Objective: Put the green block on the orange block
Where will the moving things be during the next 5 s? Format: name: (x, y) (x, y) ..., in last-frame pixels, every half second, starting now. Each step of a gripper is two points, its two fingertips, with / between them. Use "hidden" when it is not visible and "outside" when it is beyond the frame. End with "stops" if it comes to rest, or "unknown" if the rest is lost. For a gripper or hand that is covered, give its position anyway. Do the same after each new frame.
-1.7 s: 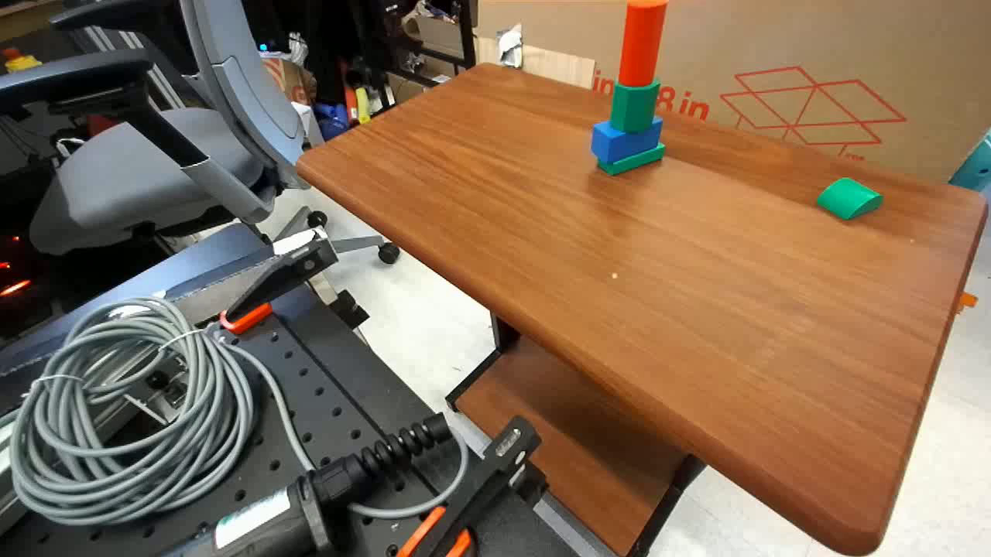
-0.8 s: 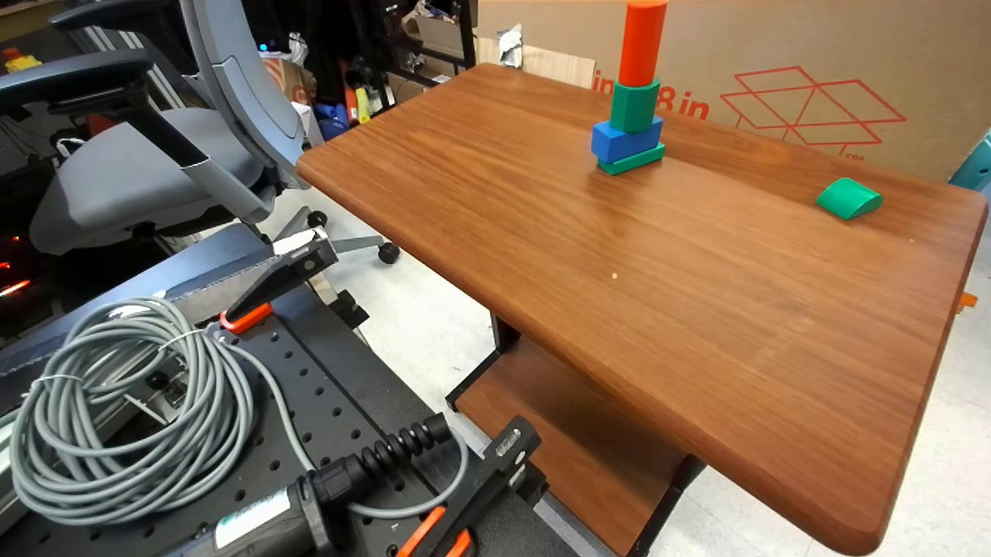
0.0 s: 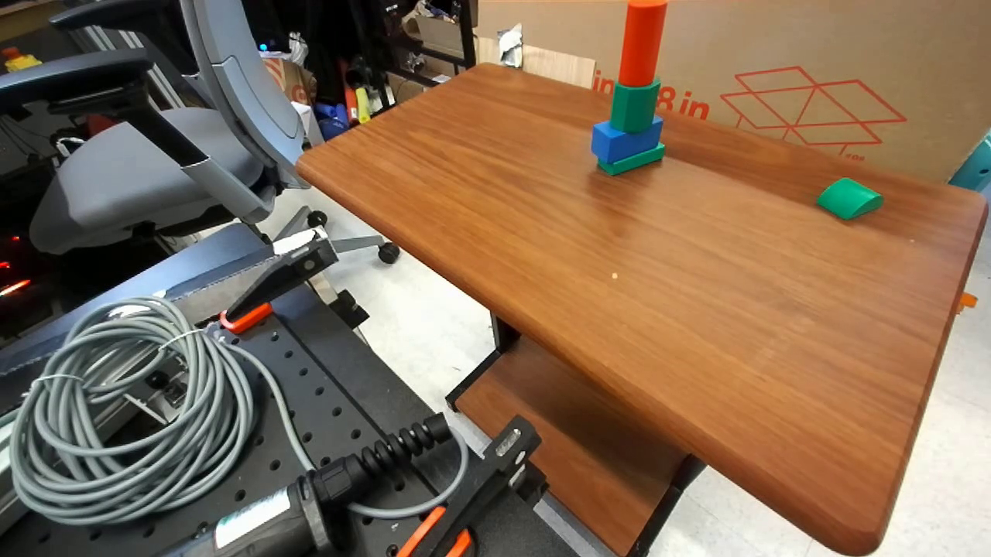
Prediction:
green half-cylinder block: (848, 198) (848, 198) (848, 198) (848, 198) (848, 198) (848, 198) (848, 198) (850, 199) (853, 200) (863, 195) (896, 118)
black robot gripper: outside outside outside outside outside (886, 75)/(983, 127) (852, 114)/(965, 167) (833, 149)/(943, 198) (832, 180)/(918, 218) (842, 189)/(899, 212) (875, 114)/(924, 132)

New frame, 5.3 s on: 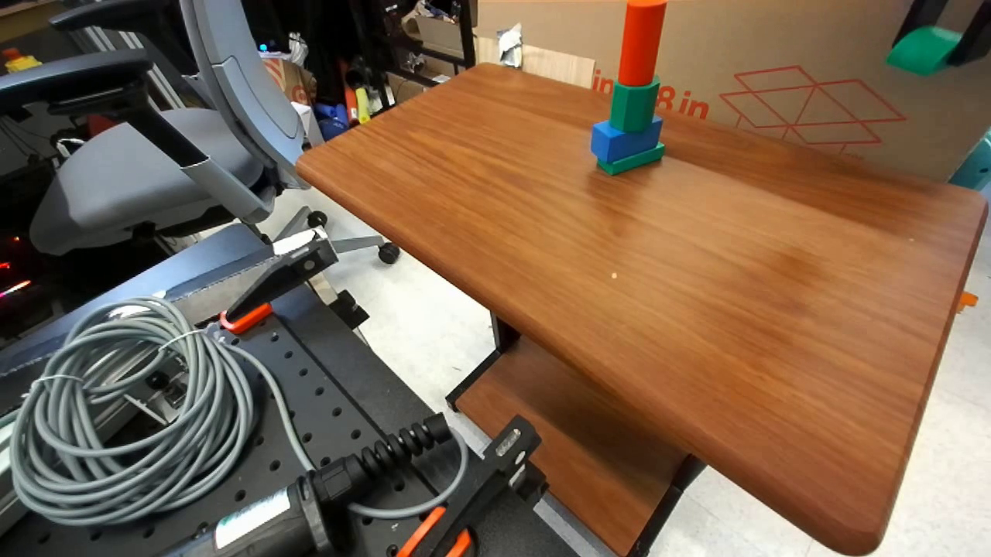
green half-cylinder block: (923, 50) (778, 18) (689, 0) hidden hidden hidden hidden hidden (644, 0) stops
black robot gripper: (900, 45)/(952, 63) (763, 12)/(803, 29) (675, 0)/(711, 5) outside outside outside outside outside outside outside outside

